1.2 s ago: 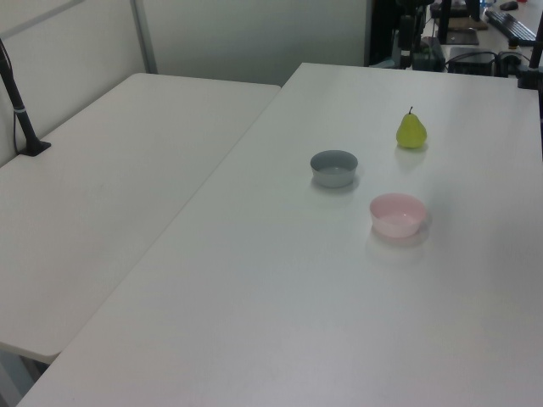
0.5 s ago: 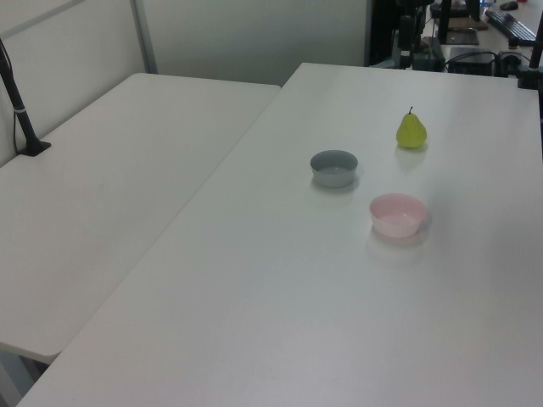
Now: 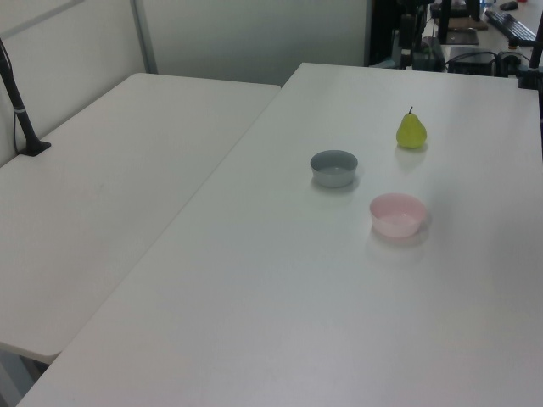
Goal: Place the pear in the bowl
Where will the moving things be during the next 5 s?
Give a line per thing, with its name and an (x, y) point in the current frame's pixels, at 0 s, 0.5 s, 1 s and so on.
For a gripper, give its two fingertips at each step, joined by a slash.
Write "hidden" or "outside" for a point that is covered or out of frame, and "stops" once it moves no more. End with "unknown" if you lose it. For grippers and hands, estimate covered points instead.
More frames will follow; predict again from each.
green pear: (411, 132) (411, 132) (411, 132) (411, 132) (411, 132) (411, 133) (413, 132) (422, 120) (426, 117) (416, 138) (396, 181)
gripper: (415, 53)/(406, 67) (426, 36)/(428, 51) (423, 62)/(423, 79) (422, 87)/(421, 104) (415, 109)/(413, 126) (412, 125)/(411, 138) (413, 125)/(410, 137) (422, 113)/(420, 124) (429, 98)/(429, 109) (418, 129)/(416, 141) (395, 174)/(392, 187)

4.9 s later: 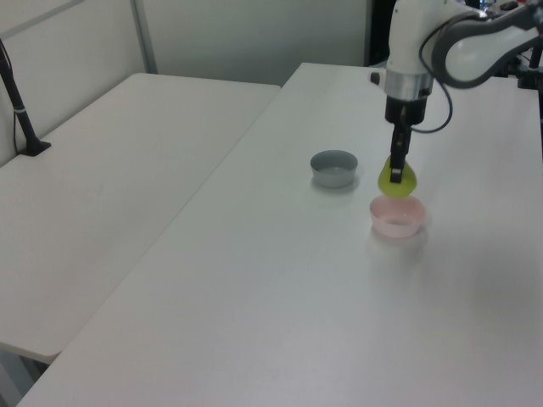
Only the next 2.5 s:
green pear: (397, 177) (392, 199) (395, 209) stops
gripper: (399, 167)/(396, 180) (391, 191)/(388, 204) (395, 200)/(392, 214) (395, 190)/(390, 210) (405, 142)/(398, 162) (411, 69)/(397, 85)

